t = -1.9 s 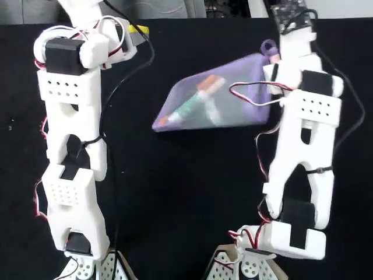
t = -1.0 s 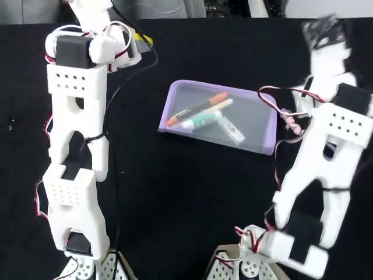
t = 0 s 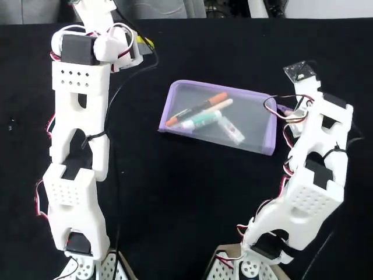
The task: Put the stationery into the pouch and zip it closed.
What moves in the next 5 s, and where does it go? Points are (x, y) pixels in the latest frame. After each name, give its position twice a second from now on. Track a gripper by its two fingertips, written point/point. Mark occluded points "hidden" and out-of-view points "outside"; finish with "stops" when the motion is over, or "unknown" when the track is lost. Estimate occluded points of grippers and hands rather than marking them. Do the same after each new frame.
purple mesh zipper pouch: (219, 117) (219, 117) (219, 117) (220, 116) (220, 115) (226, 107) (242, 87) (258, 69) (259, 58) (227, 51) (204, 65)
orange-capped pen: (196, 109) (196, 109) (196, 109) (197, 109) (197, 109) (202, 103) (216, 91) (232, 79) (244, 70) (225, 64) (198, 67)
cream pen: (205, 113) (205, 113) (205, 113) (205, 112) (206, 112) (211, 106) (224, 91) (239, 78) (253, 76) hidden hidden
green and white glue stick: (202, 120) (202, 120) (202, 120) (202, 120) (203, 120) (208, 114) (220, 101) (235, 90) (242, 85) (226, 85) (212, 83)
white eraser: (231, 130) (231, 130) (231, 130) (232, 129) (232, 129) (235, 122) (243, 108) (249, 94) (252, 86) hidden hidden
left gripper: (122, 45)/(154, 46) (122, 45)/(154, 46) (122, 45)/(154, 46) (122, 45)/(154, 46) (122, 45)/(154, 46) (122, 45)/(154, 46) (122, 45)/(154, 46) (122, 45)/(154, 46) (122, 45)/(154, 46) (122, 45)/(154, 46) (68, 41)/(99, 36)
right gripper: (291, 121)/(313, 125) (291, 119)/(307, 122) (290, 117)/(301, 118) (290, 108)/(300, 109) (291, 100)/(299, 101) (294, 82)/(301, 82) (300, 49)/(307, 49) (305, 18)/(313, 18) (293, 4)/(301, 4) (247, 3)/(256, 2) (194, 29)/(202, 24)

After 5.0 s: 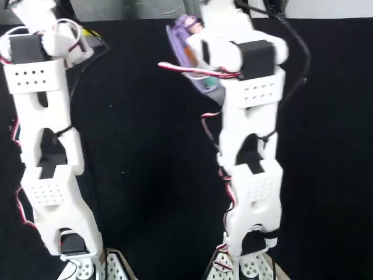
purple mesh zipper pouch: (204, 65) (191, 90) (197, 101) (201, 110) (202, 111) (200, 115) (199, 117) (198, 118) (198, 118) (198, 116) (195, 107)
green and white glue stick: (212, 83) (204, 110) hidden hidden hidden hidden hidden hidden hidden hidden hidden
left gripper: (68, 41)/(99, 36) (50, 47)/(80, 43) (66, 71)/(97, 72) (83, 97)/(115, 103) (106, 129)/(140, 143) (135, 138)/(164, 164) (151, 131)/(178, 157) (162, 126)/(186, 150) (172, 123)/(191, 145) (182, 123)/(192, 137) (180, 118)/(185, 129)
right gripper: (194, 29)/(202, 24) (166, 63)/(174, 57) (179, 91)/(187, 84) (190, 114)/(197, 107) (193, 117)/(200, 110) (192, 121)/(199, 114) (191, 127)/(198, 120) (191, 129)/(198, 122) (192, 129)/(198, 122) (203, 126)/(211, 117) (243, 117)/(263, 105)

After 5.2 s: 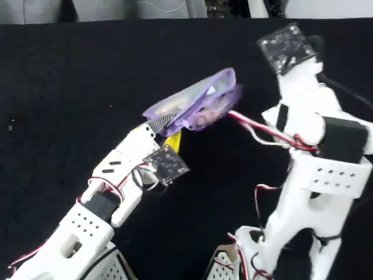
purple mesh zipper pouch: (192, 102) (192, 91) (191, 80) (192, 70) (192, 66) (192, 66) (192, 66) (193, 67) (197, 71) (200, 75) (200, 75)
left gripper: (177, 114)/(181, 126) (175, 106)/(181, 114) (174, 97)/(181, 102) (174, 90)/(182, 92) (175, 89)/(183, 90) (175, 90)/(183, 91) (174, 89)/(182, 90) (176, 90)/(183, 91) (180, 94)/(187, 95) (181, 100)/(187, 102) (180, 100)/(186, 103)
right gripper: (265, 112)/(293, 99) (249, 111)/(274, 100) (233, 111)/(255, 101) (209, 116)/(228, 105) (188, 117)/(206, 106) (190, 106)/(207, 97) (190, 103)/(204, 94) (195, 98)/(207, 90) (209, 93)/(220, 88) (214, 98)/(233, 91) (201, 119)/(234, 99)

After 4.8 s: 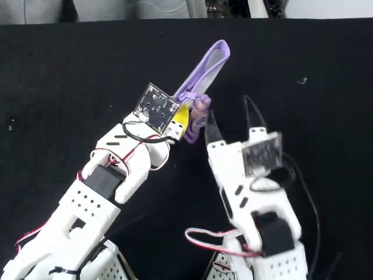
purple mesh zipper pouch: (200, 75) (200, 74) (201, 76) (201, 76) (204, 81) (206, 82) (207, 82) (206, 82) (201, 80) stops
left gripper: (180, 100)/(186, 103) (179, 100)/(185, 103) (181, 103)/(187, 106) (181, 103)/(188, 106) (185, 105)/(191, 109) (185, 103)/(191, 109) (185, 101)/(191, 109) (184, 102)/(190, 109) (179, 100)/(185, 107) stops
right gripper: (210, 110)/(245, 95) (188, 133)/(217, 106) (191, 113)/(220, 96) (192, 110)/(207, 105) (213, 105)/(223, 98) (234, 92)/(243, 86) (256, 75)/(265, 71) (293, 55)/(304, 51) (342, 43)/(353, 42) (297, 63)/(316, 63) (247, 90)/(272, 89)

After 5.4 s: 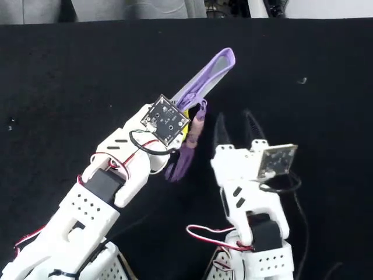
purple mesh zipper pouch: (203, 81) (203, 81) (203, 81) (203, 80) (203, 80) (203, 80) (203, 80) (203, 80) (204, 81) (207, 85) (210, 86)
left gripper: (181, 101)/(187, 108) (181, 101)/(188, 108) (181, 101)/(188, 108) (181, 101)/(188, 108) (181, 101)/(188, 108) (181, 101)/(188, 108) (181, 101)/(188, 108) (181, 101)/(188, 108) (182, 101)/(189, 108) (186, 103)/(193, 111) (189, 103)/(195, 111)
right gripper: (221, 113)/(246, 110) (215, 117)/(239, 112) (208, 121)/(232, 115) (200, 121)/(224, 112) (193, 118)/(216, 108) (194, 116)/(208, 109) (194, 112)/(212, 106) (193, 111)/(209, 108) (199, 111)/(210, 106) (226, 99)/(237, 92) (248, 75)/(260, 68)

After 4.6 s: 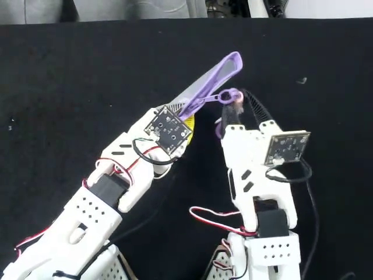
purple mesh zipper pouch: (207, 86) (210, 86) (216, 86) (215, 83) (247, 69) (249, 63) (241, 60) (233, 60) (225, 86) (222, 102) (222, 107)
orange-capped pen: hidden hidden hidden hidden (265, 86) hidden hidden hidden (228, 76) (227, 82) (227, 86)
cream pen: hidden hidden hidden hidden (263, 79) hidden hidden hidden (227, 76) (227, 84) (228, 89)
green and white glue stick: hidden hidden hidden hidden hidden hidden hidden hidden (237, 79) (237, 87) (237, 92)
left gripper: (186, 104)/(194, 112) (189, 103)/(196, 111) (189, 102)/(196, 109) (188, 100)/(195, 107) (150, 92)/(176, 98) (135, 86)/(165, 90) (127, 81)/(158, 82) (122, 76)/(153, 76) (131, 86)/(162, 87) (129, 97)/(159, 97) (121, 112)/(140, 112)
right gripper: (231, 97)/(242, 89) (252, 69)/(264, 63) (270, 52)/(282, 46) (271, 40)/(283, 34) (278, 19)/(290, 15) (274, 28)/(287, 25) (266, 45)/(280, 44) (259, 64)/(275, 64) (247, 93)/(272, 93) (245, 99)/(272, 98) (257, 108)/(278, 106)

